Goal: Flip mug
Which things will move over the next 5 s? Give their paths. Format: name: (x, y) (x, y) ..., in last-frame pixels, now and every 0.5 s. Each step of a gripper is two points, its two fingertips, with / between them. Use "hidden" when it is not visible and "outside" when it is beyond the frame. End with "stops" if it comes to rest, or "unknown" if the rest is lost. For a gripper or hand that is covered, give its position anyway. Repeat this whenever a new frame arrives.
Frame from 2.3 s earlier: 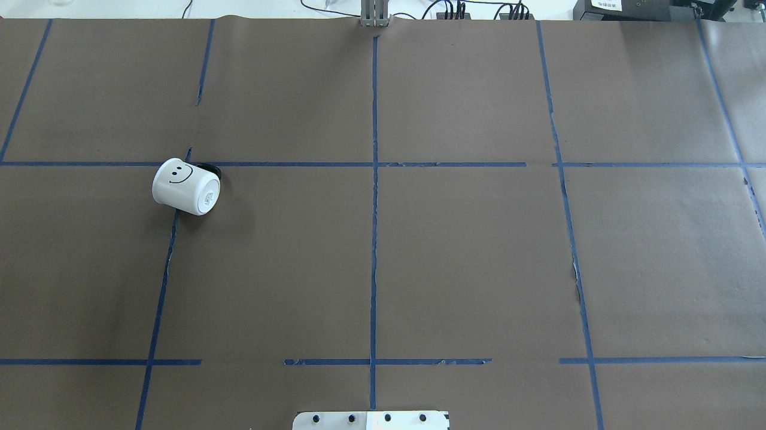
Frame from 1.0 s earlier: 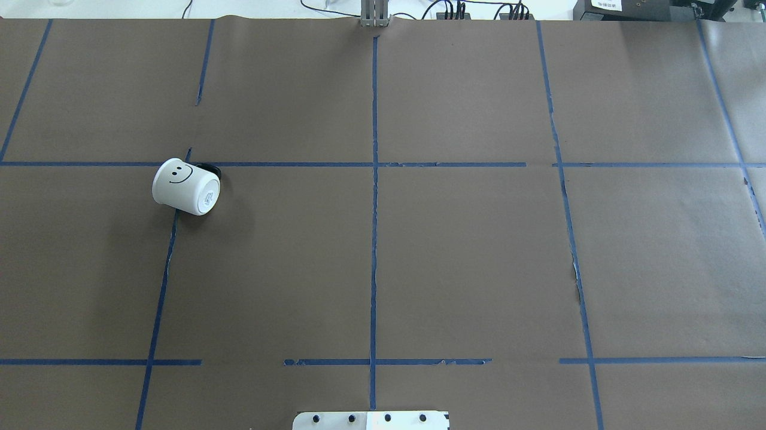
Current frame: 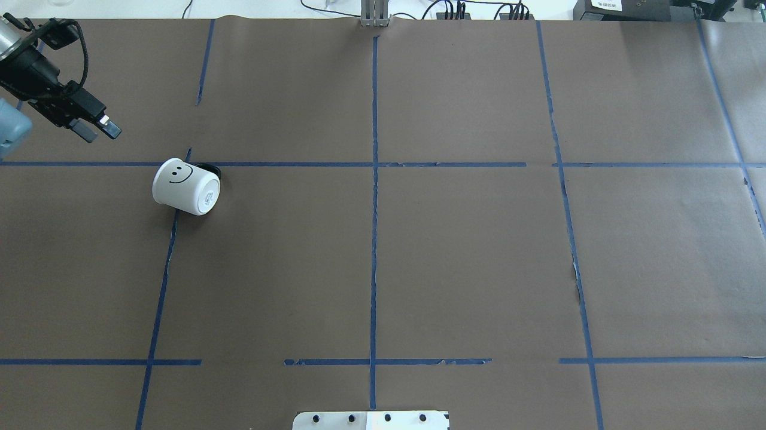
robot's left gripper: (91, 136)/(114, 134) (106, 141)/(123, 129) (118, 146)/(132, 136) (123, 145)/(135, 142) (122, 136)/(136, 140) (119, 139)/(134, 141) (119, 148)/(134, 145) (132, 152)/(146, 146) (151, 161)/(165, 156) (164, 170)/(178, 166) (170, 174)/(182, 171)

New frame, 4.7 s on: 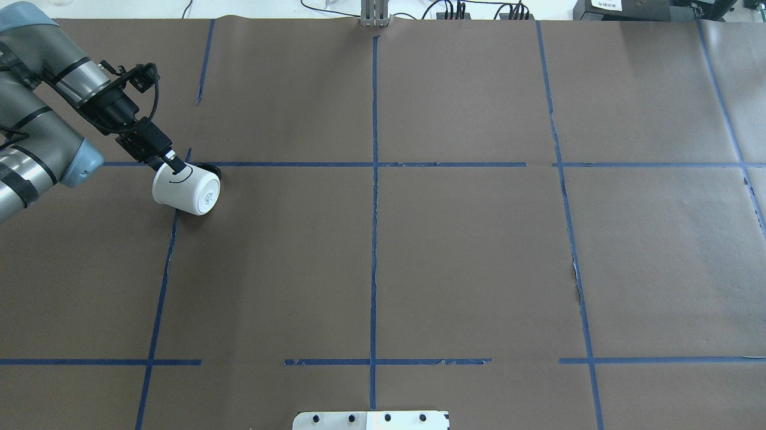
white smiley mug: (187, 186) (189, 185) (192, 185) (203, 178) (229, 153) (281, 156) (325, 169) (351, 176) hidden hidden hidden
robot's left gripper: (166, 172)/(180, 168) (173, 176)/(182, 173) (184, 174)/(185, 174) (195, 168)/(197, 167) (229, 142)/(231, 142) (289, 143)/(291, 142) (343, 161)/(346, 160) (365, 178)/(368, 178) (382, 182)/(385, 183) (379, 194)/(382, 195) (382, 212)/(385, 214)

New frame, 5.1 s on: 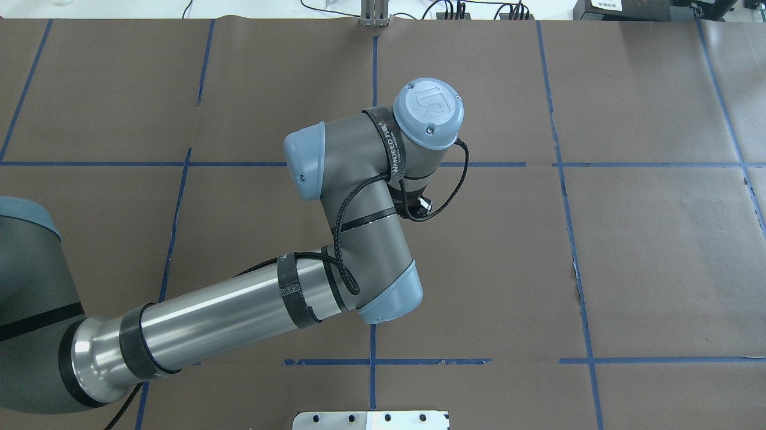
robot's left gripper: (383, 216)/(386, 217) (377, 226)/(397, 234) (367, 205)/(413, 224) (311, 160)/(362, 177) (219, 110)/(268, 131) (60, 86)/(107, 105) outside outside outside outside outside

